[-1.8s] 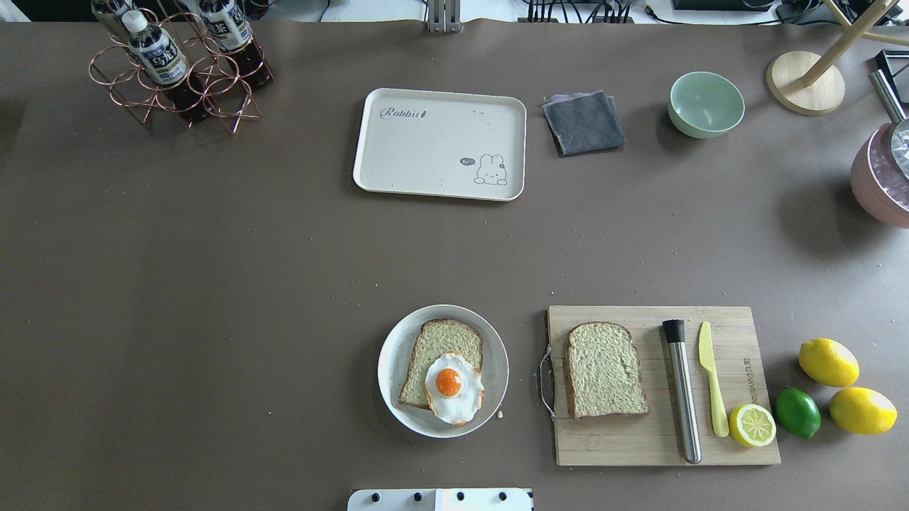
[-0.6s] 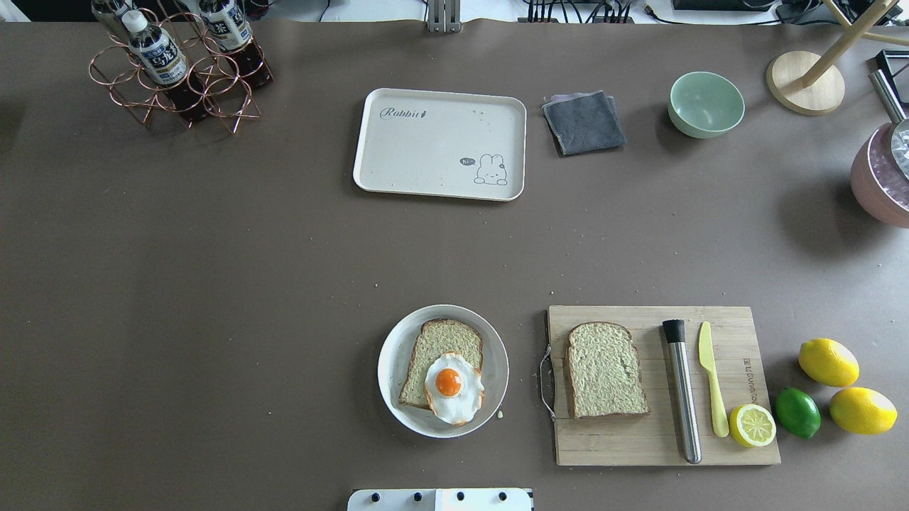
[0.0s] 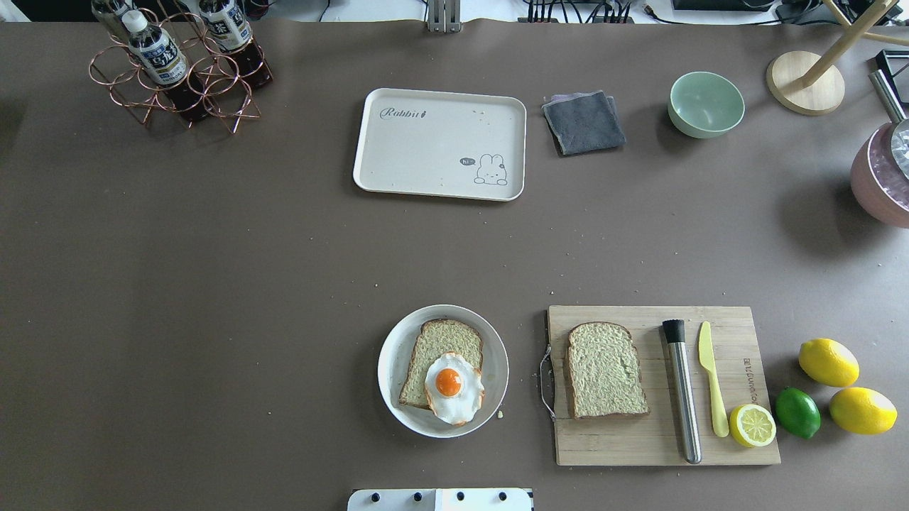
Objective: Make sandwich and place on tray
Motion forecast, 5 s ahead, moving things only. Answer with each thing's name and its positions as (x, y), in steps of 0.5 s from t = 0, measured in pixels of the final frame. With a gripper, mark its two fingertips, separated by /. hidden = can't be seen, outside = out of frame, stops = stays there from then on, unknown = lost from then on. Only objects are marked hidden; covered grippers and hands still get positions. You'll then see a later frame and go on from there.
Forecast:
robot's left gripper: outside outside outside outside outside outside (29, 145)/(69, 158) (170, 198)/(215, 197) (267, 250)/(313, 244) (330, 286)/(379, 279) (343, 291)/(393, 284)
robot's right gripper: outside outside outside outside outside outside outside (865, 198)/outside (755, 244)/(812, 255) (667, 321)/(721, 328) (640, 373)/(685, 375)

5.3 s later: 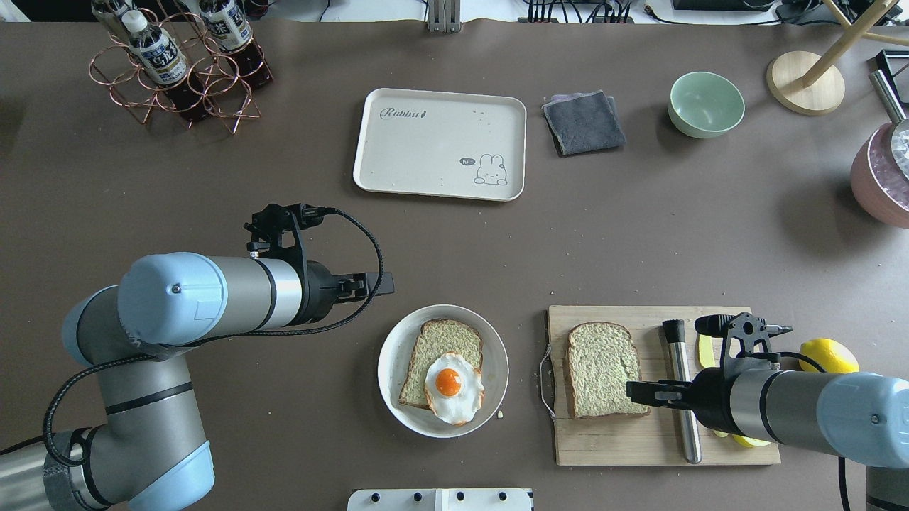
plain bread slice: (605, 369) (605, 369) (604, 369) (600, 367) (598, 358) (551, 359) (495, 362) (448, 364) (446, 362) stops
robot's right gripper: (631, 389)/(668, 390) (629, 399)/(662, 400) (628, 405)/(655, 405) (634, 405)/(638, 405) (634, 387)/(638, 387) (595, 370)/(598, 370) (522, 380)/(525, 381) (475, 402)/(478, 403) (462, 401)/(465, 401) stops

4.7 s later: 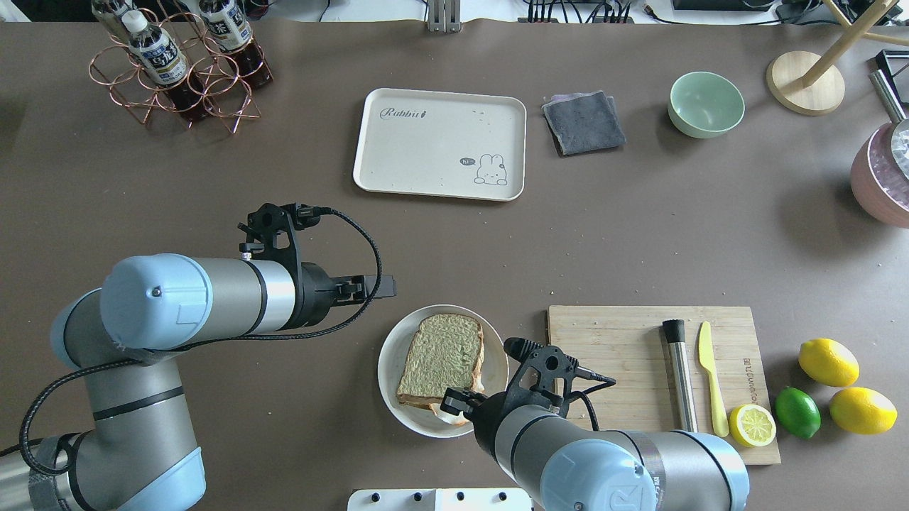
plain bread slice: (442, 359) (442, 362) (442, 365) (442, 366) (442, 366) (442, 366) (442, 366) (442, 366) (442, 366) (446, 326) (451, 285)
round white plate: (443, 370) (443, 370) (443, 370) (443, 370) (443, 370) (443, 370) (443, 370) (443, 370) (443, 370) (447, 330) (451, 288)
bread slice with brown crust: (442, 366) (442, 366) (442, 366) (442, 366) (442, 366) (442, 366) (442, 366) (442, 366) (442, 366) (445, 327) (449, 287)
fried egg: (453, 387) (453, 387) (453, 387) (453, 387) (453, 387) (453, 387) (453, 387) (453, 387) (453, 387) (458, 348) (463, 307)
robot's left gripper: (345, 293)/(395, 287) (345, 293)/(396, 287) (346, 296)/(396, 290) (350, 315)/(401, 310) (352, 333)/(402, 328) (353, 346)/(403, 342) (366, 361)/(403, 360) (378, 367)/(398, 366) (380, 367)/(396, 366) (391, 361)/(393, 361) (394, 312)/(395, 312)
robot's right gripper: (467, 396)/(470, 397) (469, 402)/(472, 403) (468, 382)/(500, 390) (525, 302)/(581, 313) (646, 235)/(704, 231) (822, 217)/(879, 201) outside outside outside outside outside

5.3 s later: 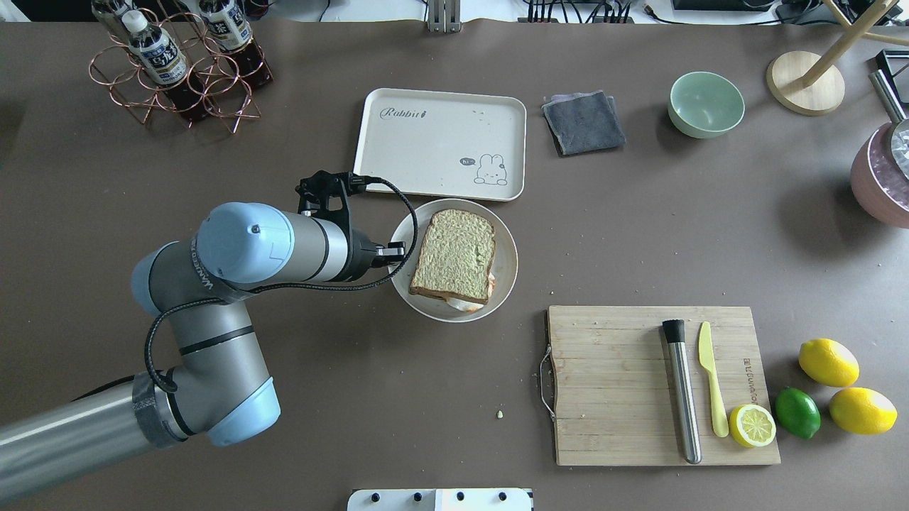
plain bread slice: (454, 257) (454, 193) (451, 146) (442, 126) stops
round white plate: (453, 260) (452, 197) (450, 151) (440, 131) stops
bread slice with brown crust: (452, 260) (451, 197) (450, 151) (441, 134) stops
fried egg: (466, 280) (464, 215) (461, 168) (452, 150) stops
robot's left gripper: (397, 258)/(398, 258) (401, 198)/(403, 198) (401, 148)/(402, 148) (393, 130)/(394, 130) (383, 128)/(412, 124) (348, 148)/(394, 141) (239, 172)/(289, 172) (20, 181)/(72, 194) outside outside outside

